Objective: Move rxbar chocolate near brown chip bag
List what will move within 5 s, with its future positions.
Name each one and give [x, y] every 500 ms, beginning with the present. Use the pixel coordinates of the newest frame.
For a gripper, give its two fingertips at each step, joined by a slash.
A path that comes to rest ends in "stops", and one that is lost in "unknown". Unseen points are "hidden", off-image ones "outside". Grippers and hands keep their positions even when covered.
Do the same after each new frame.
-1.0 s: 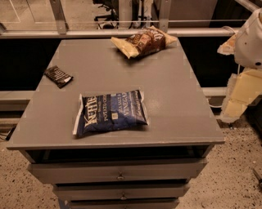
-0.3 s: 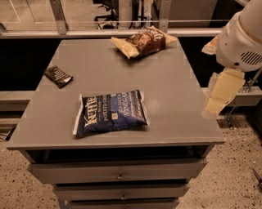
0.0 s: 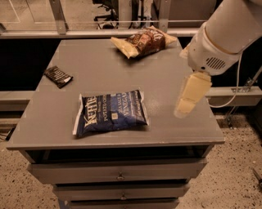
robot gripper with yellow fingers: [179, 116]/[181, 55] [154, 114]/[160, 56] [145, 113]/[152, 57] [126, 110]/[137, 57] [89, 104]/[106, 56] [59, 99]/[79, 55] [44, 95]/[63, 56] [42, 92]/[61, 58] [43, 91]/[61, 60] [48, 87]/[61, 64] [57, 79]/[61, 70]

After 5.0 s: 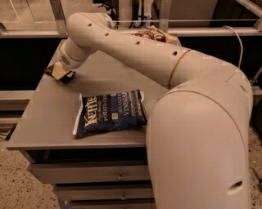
black chocolate RXBAR: [60, 73] [61, 71] [66, 70] [77, 69] [88, 67] [102, 66] [123, 64] [127, 67] stops
robot gripper with yellow fingers: [57, 79]/[61, 70] [59, 76]/[63, 68] [64, 76]/[68, 67] [75, 74]/[79, 66] [85, 72]/[89, 64] [100, 70]/[103, 62] [122, 66]/[125, 60] [133, 67]/[133, 57] [140, 68]/[140, 52] [140, 69]/[142, 48] [140, 73]/[147, 46]

